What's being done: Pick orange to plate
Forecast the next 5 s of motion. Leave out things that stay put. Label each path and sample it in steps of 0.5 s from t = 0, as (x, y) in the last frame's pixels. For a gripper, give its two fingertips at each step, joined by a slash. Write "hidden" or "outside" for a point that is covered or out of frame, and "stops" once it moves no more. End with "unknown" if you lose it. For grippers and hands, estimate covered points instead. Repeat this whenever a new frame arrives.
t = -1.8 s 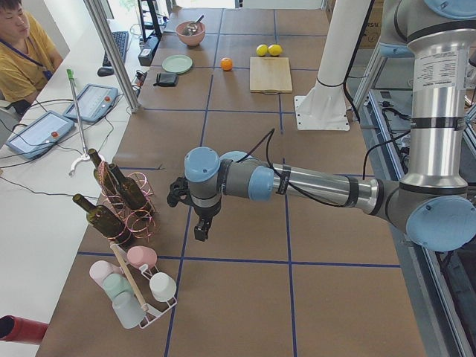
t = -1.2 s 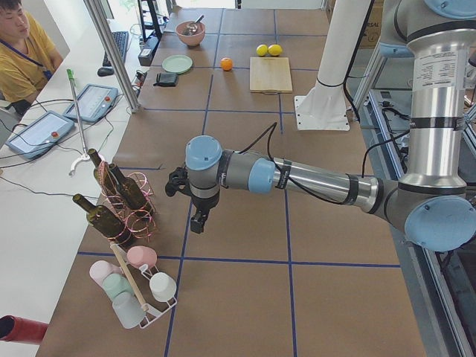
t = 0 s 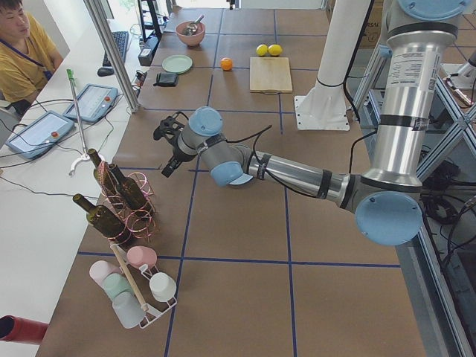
light blue plate: (237, 168) (237, 168) (236, 168) (235, 168) (234, 160) (232, 146) (227, 126) (224, 108) (231, 109) stops
robot's left gripper: (169, 172)/(183, 155) (205, 176)/(213, 159) (220, 187)/(224, 171) (226, 188)/(229, 177) (229, 179)/(229, 179) (225, 158)/(225, 157) (214, 129)/(214, 128) (222, 120)/(222, 120) (229, 121)/(229, 120) (224, 123)/(228, 111) (193, 134)/(205, 123)

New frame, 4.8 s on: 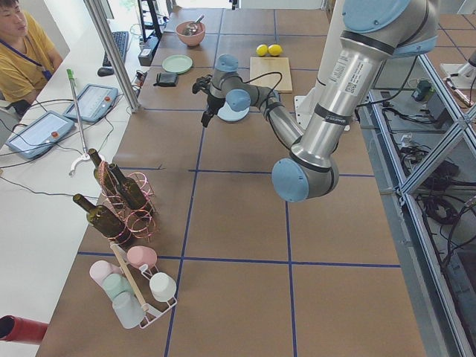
orange: hidden hidden (226, 64) (226, 64) (226, 64) (226, 64) (226, 64) (226, 64) (226, 64) (225, 64) (222, 76)
robot's left gripper: (206, 127)/(215, 115) (182, 161)/(195, 147) (195, 216)/(205, 195) (210, 251)/(220, 228) (210, 258)/(221, 233) (207, 255)/(218, 230) (205, 252)/(217, 228) (204, 251)/(216, 227) (203, 250)/(215, 226) (202, 249)/(214, 225) (206, 253)/(217, 228)
robot's right gripper: (235, 16)/(233, 10) (235, 16)/(233, 10) (235, 16)/(233, 10) (235, 16)/(232, 9) (230, 20)/(228, 13) (223, 46)/(221, 39) (222, 64)/(220, 57) (225, 70)/(223, 62) (228, 74)/(225, 66) (227, 75)/(225, 68) (222, 85)/(222, 78)

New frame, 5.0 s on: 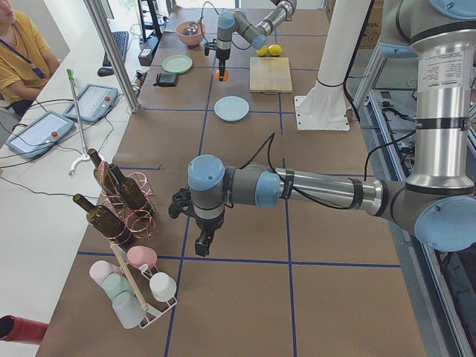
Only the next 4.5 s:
orange: (222, 75) (225, 95) (226, 106) stops
robot's left gripper: (206, 253)/(217, 228) (207, 254)/(218, 229) (207, 254)/(218, 229) (207, 254)/(218, 229) (216, 248)/(224, 223) (216, 246)/(224, 221) (214, 246)/(223, 220) (214, 246)/(224, 221) (213, 251)/(222, 226) (212, 252)/(222, 226)
robot's right gripper: (222, 85)/(222, 78) (223, 108)/(224, 100) (227, 116)/(228, 107) (223, 110)/(225, 100) (210, 71)/(211, 63) (213, 31)/(210, 24) (230, 10)/(228, 3) (245, 11)/(244, 4) stops

